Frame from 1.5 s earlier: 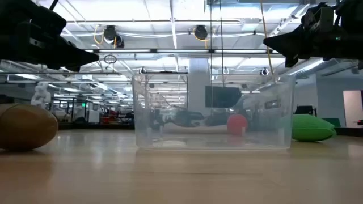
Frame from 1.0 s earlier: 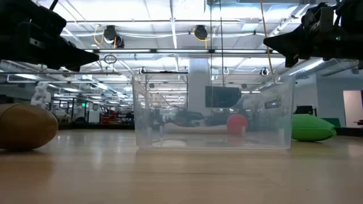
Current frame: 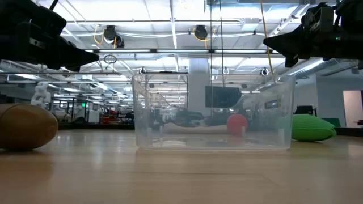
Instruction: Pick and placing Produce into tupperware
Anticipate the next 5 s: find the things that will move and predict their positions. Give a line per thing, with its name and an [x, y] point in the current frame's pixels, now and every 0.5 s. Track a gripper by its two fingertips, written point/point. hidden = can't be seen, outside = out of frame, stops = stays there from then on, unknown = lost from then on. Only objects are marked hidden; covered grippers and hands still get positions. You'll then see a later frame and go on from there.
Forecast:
robot's left gripper: [98, 59]/[98, 59] [98, 59]/[98, 59] [98, 59]/[98, 59] [98, 59]/[98, 59] [98, 59]/[98, 59] [98, 59]/[98, 59] [98, 59]/[98, 59] [98, 59]/[98, 59] [98, 59]/[98, 59] [98, 48]/[98, 48] [99, 46]/[98, 46]

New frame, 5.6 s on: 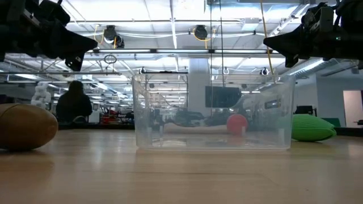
robot's left gripper: [97, 45]/[96, 44] [114, 54]/[111, 50] [117, 67]/[112, 62] [115, 63]/[107, 57] [111, 75]/[100, 70] [102, 76]/[87, 74] [108, 76]/[77, 68] [107, 57]/[63, 35] [90, 75]/[41, 50] [82, 74]/[30, 44] [78, 96]/[6, 85]

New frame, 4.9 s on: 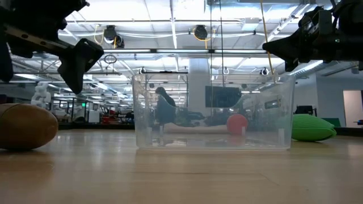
robot's left gripper: [79, 92]/[9, 80] [76, 98]/[5, 86] [79, 91]/[22, 69] [80, 95]/[19, 81] [77, 88]/[20, 66] [86, 90]/[40, 82] [77, 92]/[27, 79] [67, 99]/[12, 89] [61, 110]/[3, 102] [52, 123]/outside [56, 122]/outside

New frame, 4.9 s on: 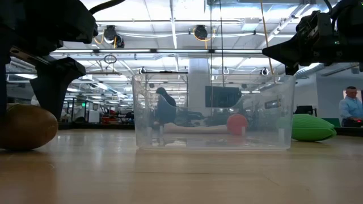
brown toy potato: [22, 127] [22, 127] [22, 127] [25, 126] [37, 115] [62, 90] [83, 74] [104, 43] [113, 35] [119, 27] [110, 23]
robot's left gripper: [55, 123]/outside [46, 146]/outside [47, 147]/outside [41, 148]/outside [58, 128]/[25, 126] [82, 100]/[54, 90] [96, 95]/[71, 89] [121, 55]/[102, 44] [125, 48]/[110, 38] [133, 42]/[119, 31] [118, 22]/[104, 10]

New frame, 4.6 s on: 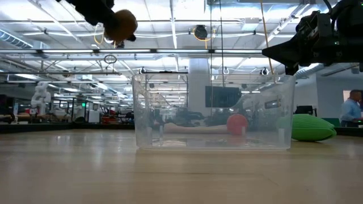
brown toy potato: [120, 25] [107, 22] [94, 18] [91, 26] [90, 28] [91, 16] [91, 5] [91, 0] hidden hidden hidden
robot's left gripper: [133, 38]/[120, 27] [114, 24]/[101, 13] [108, 24]/[95, 13] [106, 35]/[95, 26] [107, 39]/[95, 29] [107, 28]/[96, 16] [108, 5]/outside outside outside outside outside

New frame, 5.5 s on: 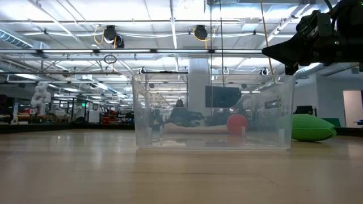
brown toy potato: hidden hidden hidden hidden hidden hidden hidden [192, 51] [195, 73] [188, 76] [187, 98]
robot's left gripper: outside outside outside outside outside [207, 22]/[199, 3] [202, 54]/[193, 41] [203, 61]/[192, 48] [203, 88]/[196, 77] [196, 93]/[190, 83] [196, 113]/[189, 105]

